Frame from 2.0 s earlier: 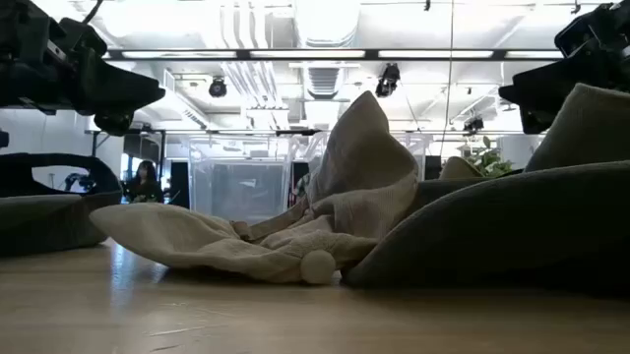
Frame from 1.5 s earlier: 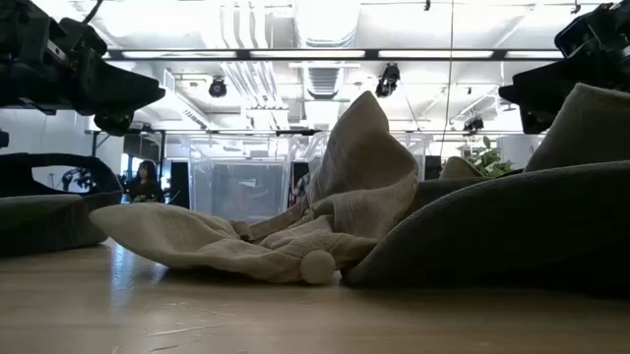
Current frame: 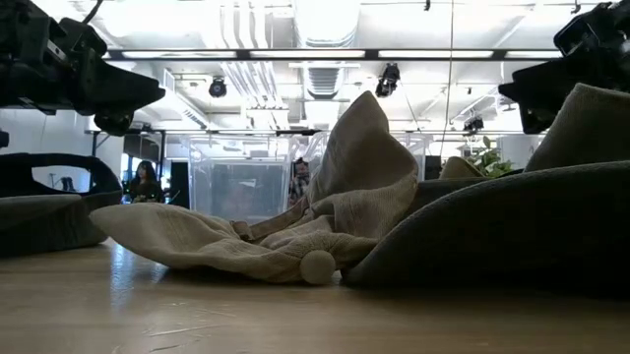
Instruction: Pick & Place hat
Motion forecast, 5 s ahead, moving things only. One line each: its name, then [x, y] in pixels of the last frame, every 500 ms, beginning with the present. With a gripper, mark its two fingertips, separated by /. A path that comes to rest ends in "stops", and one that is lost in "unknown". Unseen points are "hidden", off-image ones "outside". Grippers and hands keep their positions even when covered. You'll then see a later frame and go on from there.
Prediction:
beige cap: [600, 148] [600, 148] [600, 148] [600, 148] [600, 148] [600, 149] [606, 128] [618, 71] [503, 61] [388, 51] [378, 100]
robot's right gripper: [511, 77]/[499, 88] [501, 75]/[498, 95] [528, 62]/[527, 85] [567, 115]/[578, 132] outside outside outside outside [495, 24]/[495, 24] [412, 71]/[412, 71] [383, 145]/[384, 145]

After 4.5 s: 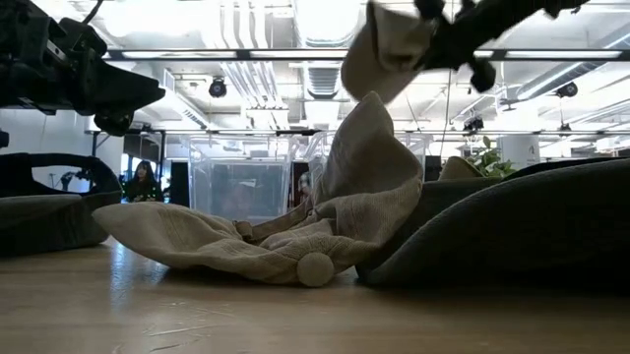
beige cap: [388, 51] [378, 100] [368, 149] [362, 179] [362, 179] [362, 179] hidden [350, 179] [339, 191] [334, 196] [333, 196]
beige corduroy cap: [288, 215] [288, 215] [288, 215] [288, 215] [288, 215] [285, 212] [281, 165] [314, 52] [330, 153] [328, 166] [330, 165]
clear plastic bin: [239, 183] [236, 183] [233, 183] [231, 183] [231, 183] [231, 183] [231, 183] [228, 183] [209, 183] [196, 183] [196, 183]
clear plastic bin: [366, 181] [361, 181] [356, 181] [352, 181] [352, 181] [352, 181] [352, 181] [349, 181] [333, 180] [326, 179] [326, 179]
robot's left gripper: [160, 89]/[154, 82] [160, 89]/[154, 82] [160, 89]/[155, 82] [155, 48]/[149, 34] [157, 50]/[151, 36] [158, 57]/[153, 42] [161, 71]/[156, 57] [165, 79]/[161, 66] [165, 80]/[162, 67] [165, 79]/[162, 66] [164, 70]/[161, 57]
robot's right gripper: [412, 71]/[412, 71] [383, 145]/[384, 145] [340, 112]/[356, 122] [383, 77]/[400, 94] [354, 132]/[377, 154] [318, 170]/[344, 195] [314, 131]/[315, 132] [359, 28]/[360, 28] [358, 140]/[360, 141] [350, 125]/[354, 126] [342, 93]/[359, 101]

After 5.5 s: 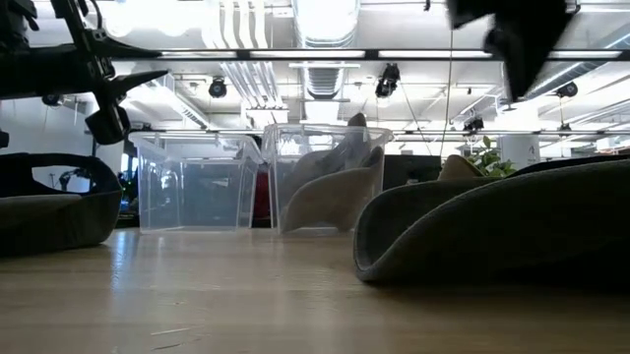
beige cap: [333, 196] [333, 196] [333, 196] [333, 196] [335, 196] [349, 199] [363, 202] [370, 204] stops
beige corduroy cap: [330, 165] [330, 165] [330, 165] [330, 165] [333, 166] [350, 169] [366, 171] [375, 172] stops
tan cap: [477, 192] [477, 192] [472, 193] [447, 194] [417, 174] [384, 167] [352, 161] [331, 157] stops
clear plastic bin: [326, 179] [326, 179] [326, 179] [326, 179] [328, 179] [339, 179] [350, 179] stops
robot's left gripper: [165, 72]/[161, 58] [165, 75]/[162, 62] [167, 78]/[164, 65] [167, 82]/[165, 68] [169, 92]/[167, 79] [169, 92]/[167, 79] [169, 92]/[167, 79] [168, 92]/[167, 79] [166, 84]/[164, 71] [125, 91]/[121, 78] outside
robot's right gripper: [527, 94]/[518, 98] [613, 176]/[582, 173] [589, 225]/[557, 218] [530, 248]/[518, 241] [481, 113]/[481, 113] outside [299, 136]/[299, 136] [311, 128]/[322, 139] [343, 67]/[353, 83] [367, 77]/[375, 93] [382, 80]/[387, 96]

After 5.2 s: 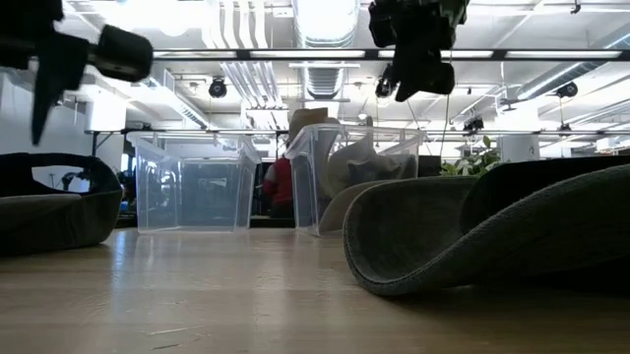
dark grey cap: [47, 206] [46, 207] [34, 208] [15, 205] [77, 135] [159, 67] [210, 55] [205, 142] [209, 186] [215, 189] [215, 189]
clear plastic bin: [194, 183] [194, 183] [194, 183] [194, 183] [194, 183] [194, 183] [194, 183] [203, 183] [213, 182] stops
clear plastic bin: [354, 180] [354, 180] [354, 180] [354, 180] [354, 180] [354, 180] [354, 180] [354, 180] [362, 180] [367, 180] [367, 180]
robot's left gripper: [27, 129]/outside [74, 166]/[42, 167] [42, 218]/[8, 218] outside [157, 65]/[157, 65] outside outside [196, 87]/[196, 87] [208, 146]/[214, 148] [192, 91]/[205, 94] [198, 46]/[210, 40]
robot's right gripper: [393, 83]/[398, 98] [413, 77]/[415, 92] [416, 74]/[418, 89] [416, 74]/[417, 89] [417, 60]/[416, 73] [416, 32]/[417, 43] [410, 30]/[412, 40] [407, 30]/[410, 41] [497, 60]/[497, 71] [535, 97]/[524, 119] [476, 166]/[451, 184]

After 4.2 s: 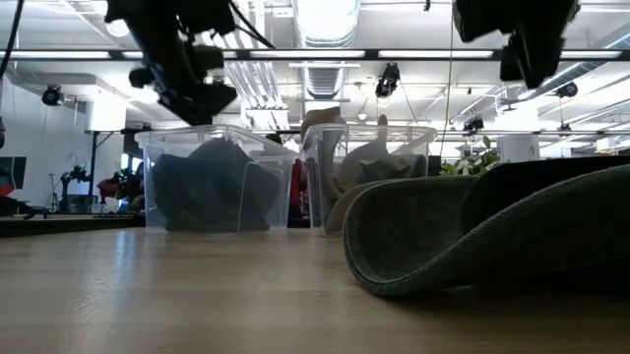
dark grey cap: [215, 189] [215, 189] [215, 189] [215, 189] [215, 189] [218, 190] [227, 194] [236, 198] stops
dark grey cap: [508, 227] [507, 226] [506, 226] [487, 200] [377, 106] [255, 42] [251, 93] [248, 144] [241, 156] stops
clear plastic bin: [217, 181] [217, 181] [217, 181] [217, 181] [217, 181] [221, 181] [232, 181] [244, 181] stops
robot's left gripper: [204, 124]/[215, 127] [196, 67]/[209, 65] [196, 40]/[207, 32] [188, 42]/[197, 31] [154, 18]/[157, 0] outside outside outside outside outside outside
robot's right gripper: [537, 71]/[534, 85] [517, 113]/[495, 140] [477, 184]/[449, 205] [422, 201]/[420, 205] [288, 41]/[288, 42] [257, 8]/[257, 8] [232, 78]/[232, 78] [257, 136]/[257, 136] [267, 152]/[267, 149] [299, 110]/[300, 108] [345, 16]/[348, 28]

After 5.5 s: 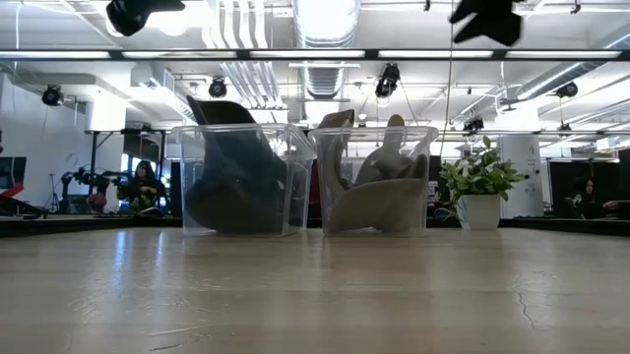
robot's left gripper: outside outside [161, 42]/[151, 14] [147, 46]/[135, 19] [148, 49]/[136, 22] [147, 71]/[132, 56] [154, 84]/[139, 71] stops
robot's right gripper: [447, 26]/[449, 42] [466, 31]/[466, 51] [479, 16]/[470, 42] [490, 72]/[480, 94] [492, 129]/[487, 147] [493, 131]/[487, 149] [492, 130]/[487, 149] [492, 130]/[487, 149] [492, 130]/[487, 149] [530, 42]/[507, 61] [535, 60]/[511, 76]

